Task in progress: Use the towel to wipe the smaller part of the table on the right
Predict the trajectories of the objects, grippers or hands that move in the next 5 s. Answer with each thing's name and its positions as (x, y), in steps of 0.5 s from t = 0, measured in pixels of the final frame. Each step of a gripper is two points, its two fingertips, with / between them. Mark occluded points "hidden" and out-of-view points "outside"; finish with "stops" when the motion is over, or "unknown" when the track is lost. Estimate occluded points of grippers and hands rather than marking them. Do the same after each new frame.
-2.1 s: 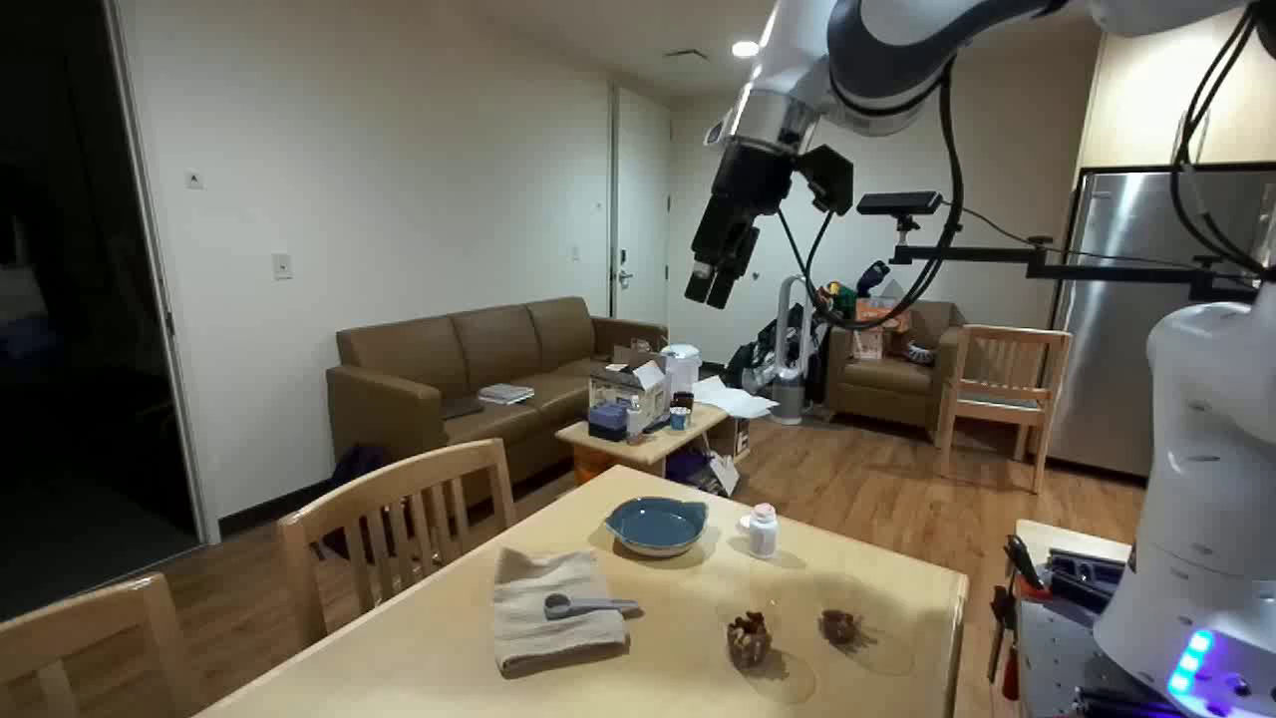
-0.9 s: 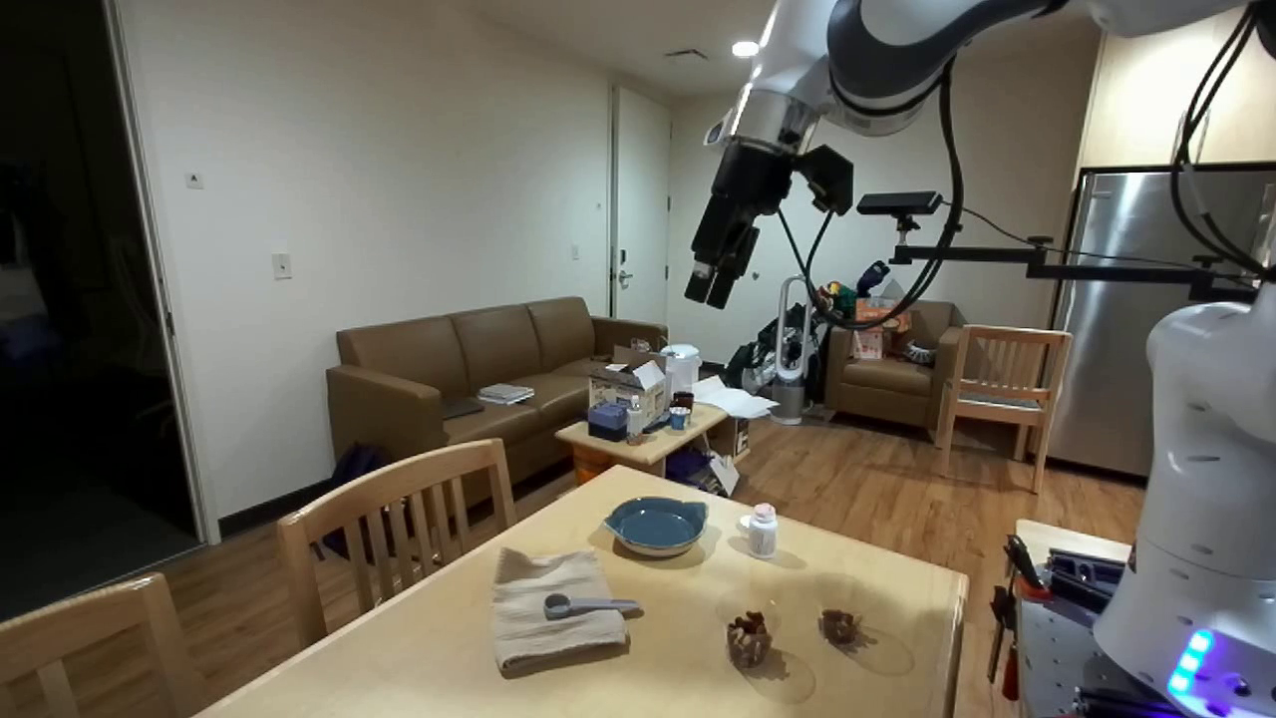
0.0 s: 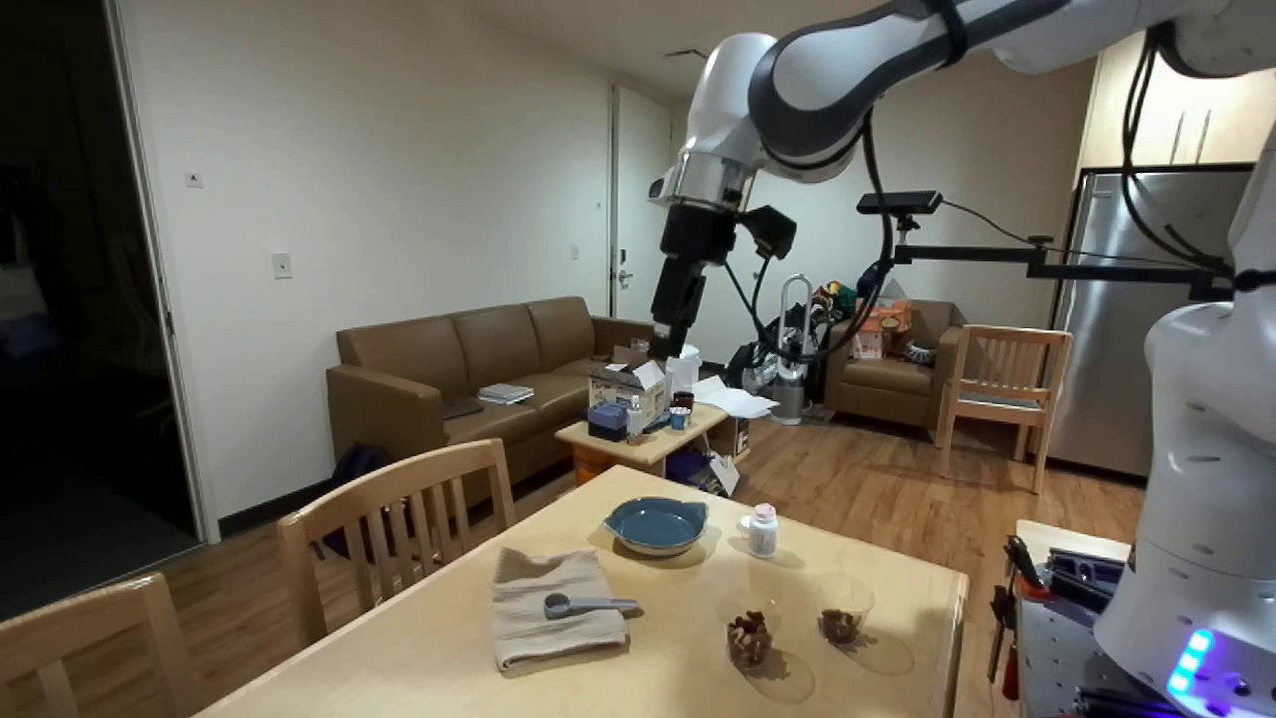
gripper: (671, 357)/(656, 361) (635, 441)/(628, 456) (636, 426)/(630, 440) (597, 477)/(599, 504) (582, 528)/(590, 562) (583, 519)/(595, 556) (604, 529)/(620, 564) (612, 531)/(629, 565) (626, 478)/(642, 506) (631, 463)/(652, 487) (631, 465)/(652, 489)

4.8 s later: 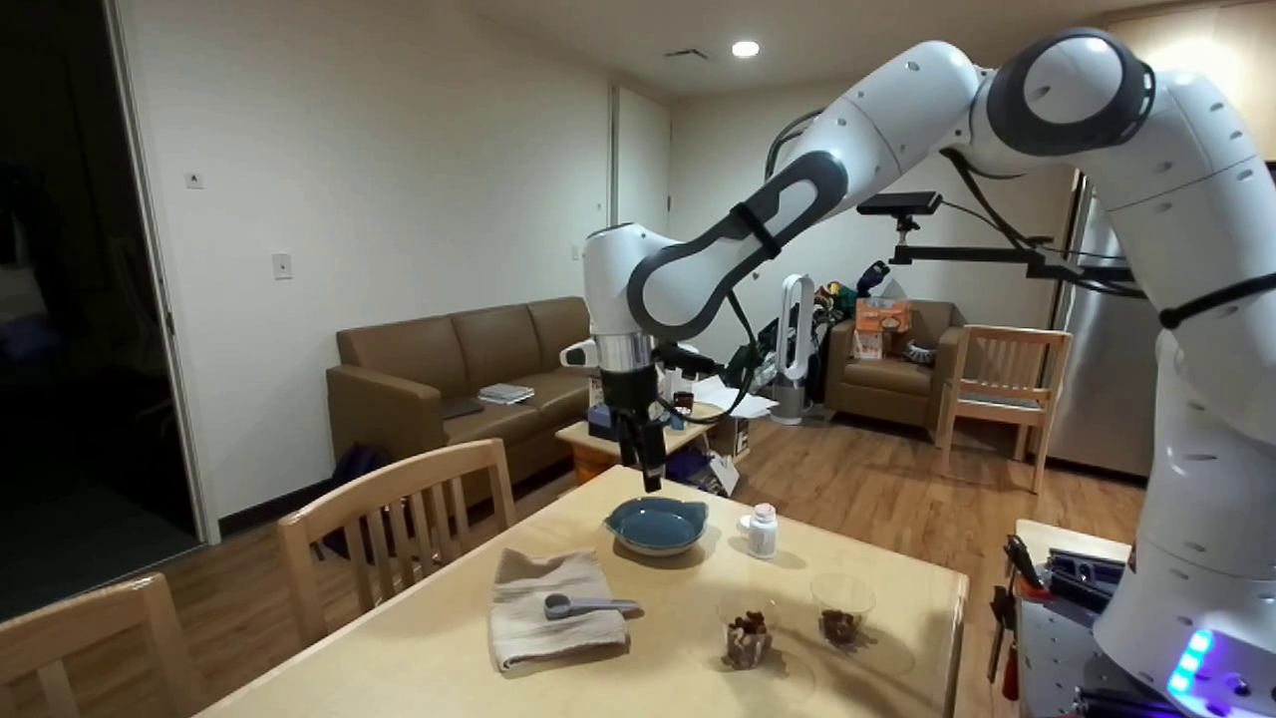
beige towel: (554, 608) (554, 608) (554, 608) (543, 609) (530, 610) (526, 610) (527, 610) (551, 614) (589, 621) (642, 619) (658, 611)
grey measuring scoop: (586, 606) (586, 606) (586, 606) (576, 603) (565, 599) (562, 597) (561, 596) (585, 594) (623, 591) hidden hidden
gripper: (631, 465)/(652, 489) (611, 475)/(632, 501) (586, 548)/(610, 578) (584, 603)/(607, 629) (575, 610)/(587, 624) (571, 607)/(586, 627) (574, 615)/(579, 621) (586, 622)/(588, 625) (638, 618)/(640, 620) (686, 610)/(689, 611) (699, 602)/(701, 603)

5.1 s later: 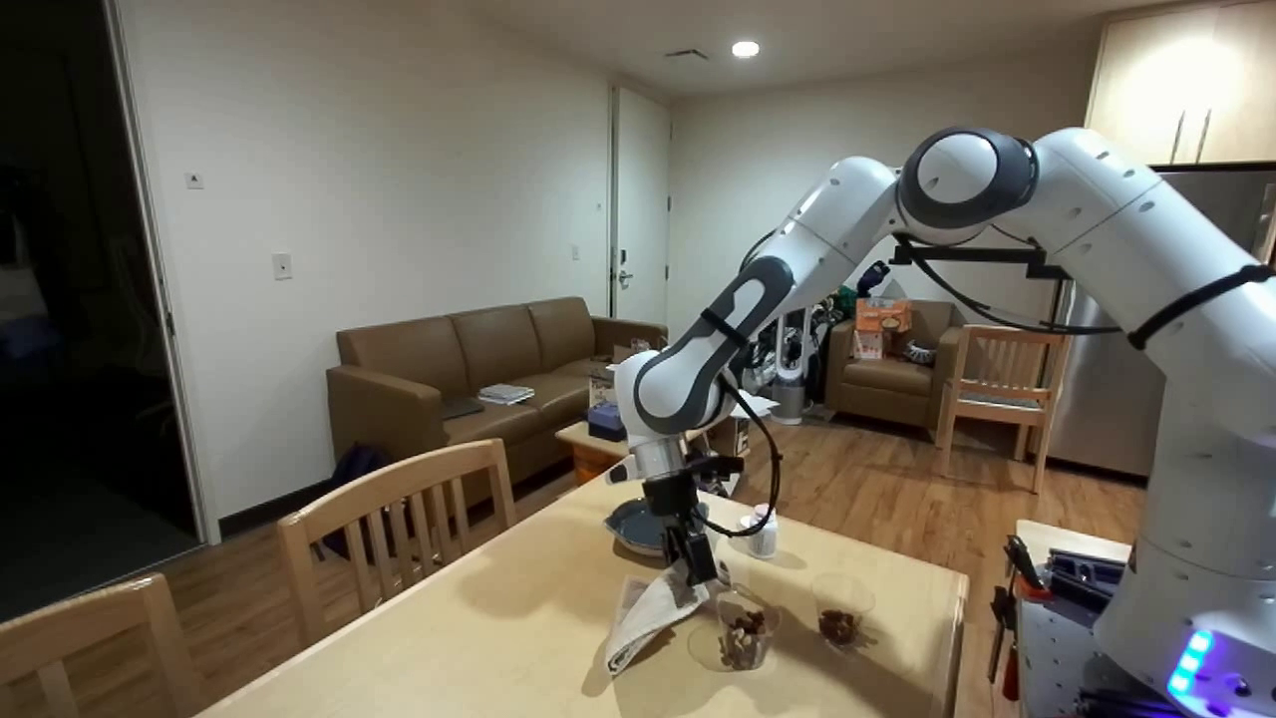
beige towel: (660, 610) (660, 607) (665, 596) (661, 589) (660, 588) (648, 615) (590, 630) (554, 632) (518, 634) (511, 632) (529, 634)
grey measuring scoop: hidden hidden hidden hidden hidden (642, 593) (588, 606) (553, 607) (518, 608) (511, 606) (537, 609)
gripper: (698, 600)/(700, 601) (690, 593)/(692, 594) (697, 585)/(699, 586) (685, 575)/(688, 576) (689, 575)/(691, 577) (677, 609)/(680, 610) (619, 617)/(623, 618) (569, 619)/(573, 621) (547, 620)/(550, 622) (535, 619)/(539, 622) (568, 627)/(572, 629)

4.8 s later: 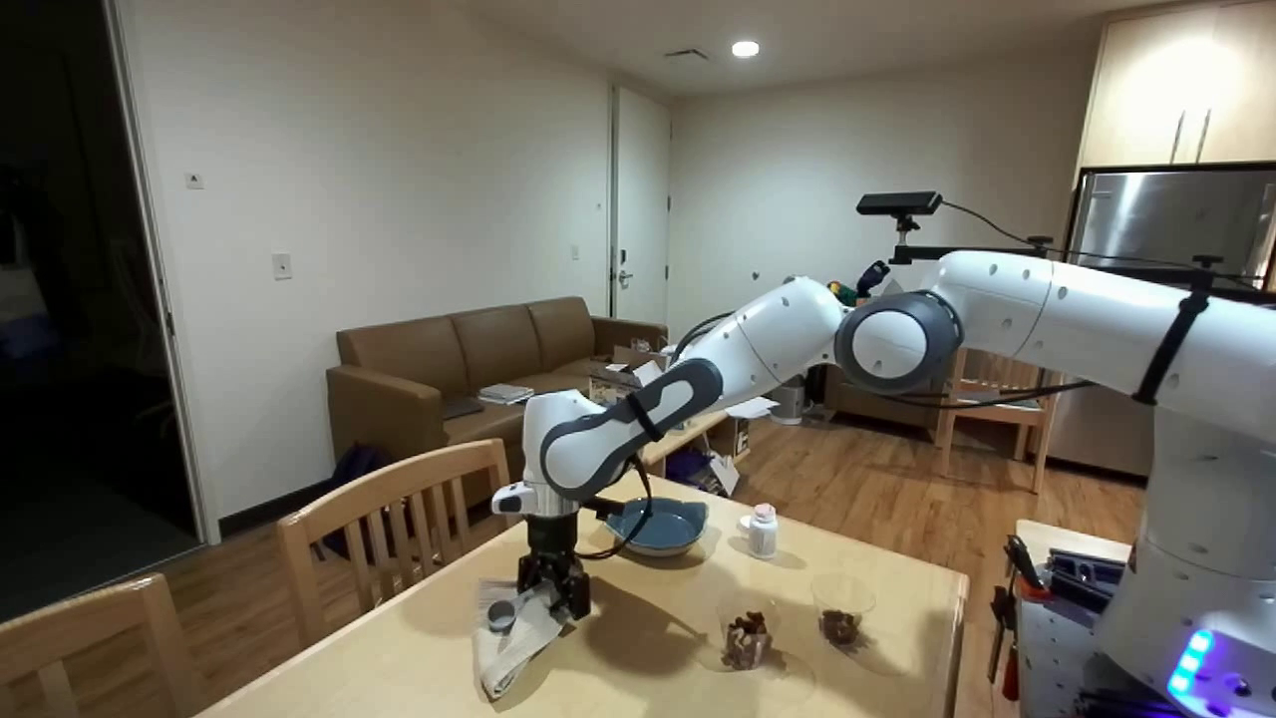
beige towel: (514, 632) (550, 636) (594, 644) (624, 651) (617, 653) (585, 644) (551, 621) (536, 599) (522, 576) (532, 583) (562, 604)
grey measuring scoop: (520, 606) (562, 612) (598, 619) (623, 626) (618, 631) (586, 624) (553, 602) (540, 580) (528, 558) (553, 567) (583, 581)
gripper: (552, 624)/(556, 626) (604, 632)/(607, 633) (656, 629)/(660, 628) (676, 632)/(680, 631) (665, 648)/(669, 648) (627, 642)/(631, 642) (567, 613)/(571, 615) (534, 575)/(536, 578) (537, 572)/(538, 575) (572, 591)/(575, 594) (611, 612)/(614, 615)

